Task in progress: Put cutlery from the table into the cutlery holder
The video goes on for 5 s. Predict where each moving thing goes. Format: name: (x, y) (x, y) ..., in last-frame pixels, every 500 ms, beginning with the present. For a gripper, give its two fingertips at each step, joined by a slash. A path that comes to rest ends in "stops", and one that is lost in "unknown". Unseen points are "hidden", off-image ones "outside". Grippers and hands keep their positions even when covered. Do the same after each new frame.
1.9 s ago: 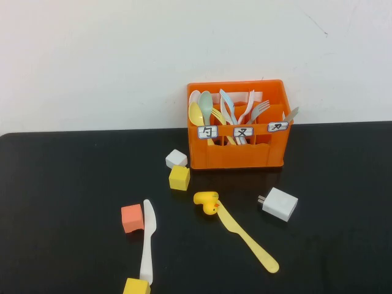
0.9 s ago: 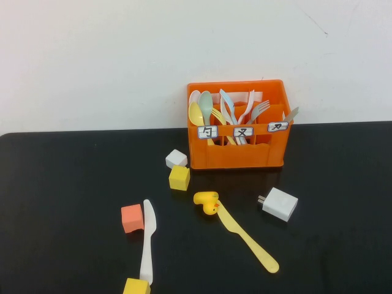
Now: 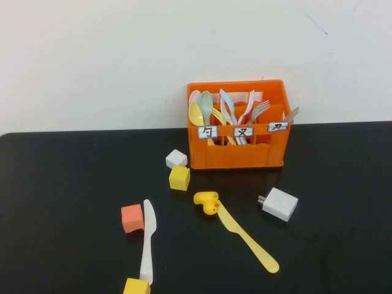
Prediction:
robot's left gripper: outside outside outside (98, 240)/(98, 240) (157, 245)/(158, 245) (146, 248)/(166, 246) (150, 242)/(169, 239) (149, 240)/(165, 238) (154, 237)/(159, 237) (155, 200)/(155, 200) (150, 241)/(152, 241)

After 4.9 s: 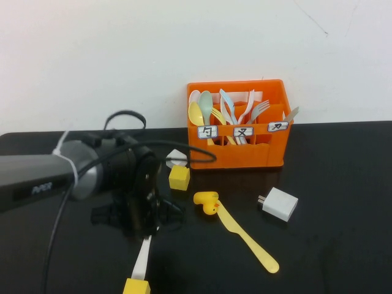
white plastic knife: (148, 241) (148, 241) (148, 238) (153, 215) (184, 115) (198, 58) (200, 48) (229, 46) (233, 43) (243, 45) (276, 54)
robot's left gripper: (148, 233)/(149, 233) (143, 254)/(163, 252) (152, 251)/(158, 250) (151, 233)/(157, 232) (186, 128)/(192, 127) (197, 67)/(202, 66) (203, 61)/(209, 61) (223, 65)/(229, 66) (239, 55)/(245, 56) (245, 57)/(251, 58) (284, 67)/(289, 68)

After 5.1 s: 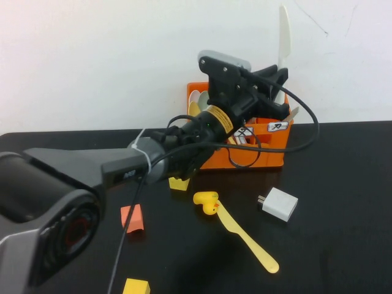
white plastic knife: (282, 56) (287, 80) (278, 94) (268, 109) (266, 112) stops
robot's left gripper: (286, 69)/(291, 70) (288, 88)/(293, 90) (284, 91)/(302, 100) (254, 52)/(255, 52) (191, 88)/(191, 88) (99, 187)/(99, 187) (31, 271)/(31, 271) (26, 285)/(26, 285) (29, 281)/(29, 281) (26, 276)/(26, 276) (26, 276)/(27, 276)
robot's right gripper: outside outside outside outside outside outside (326, 241)/(326, 241) (263, 235)/(264, 232) (246, 245)/(255, 223) (247, 248)/(254, 225) (248, 241)/(252, 227)

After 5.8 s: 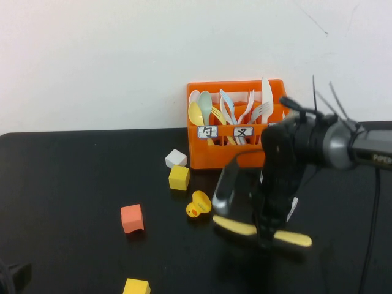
yellow plastic knife: (262, 232) (244, 157) (255, 67) (264, 37) (271, 53) (278, 68) (280, 89) (276, 113) stops
robot's left gripper: (25, 275)/(25, 275) (25, 275)/(26, 275) (26, 278)/(26, 278) (26, 278)/(26, 278) (28, 275)/(28, 275) (28, 275)/(28, 275) (28, 274)/(28, 274) (33, 274)/(33, 274) (36, 269)/(36, 269) (42, 266)/(42, 266) (78, 245)/(78, 245)
robot's right gripper: (261, 237)/(262, 232) (236, 166)/(238, 161) (259, 66)/(264, 62) (264, 46)/(269, 44) (276, 77)/(282, 76) (278, 84)/(284, 84) (277, 85)/(282, 85) (264, 88)/(283, 87) (287, 29)/(288, 29) (292, 120)/(292, 120) (346, 253)/(346, 253)

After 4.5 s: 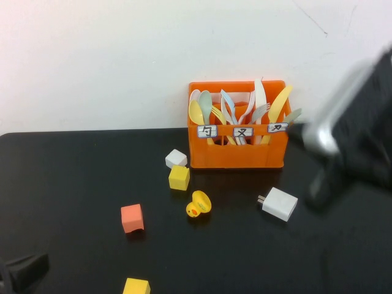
robot's left gripper: (42, 266)/(42, 266) (78, 245)/(78, 245) (79, 243)/(79, 243) (78, 244)/(79, 244) (78, 244)/(79, 244) (2, 233)/(2, 233) outside outside outside outside outside
robot's right gripper: (292, 120)/(292, 120) (346, 253)/(346, 253) outside outside stops

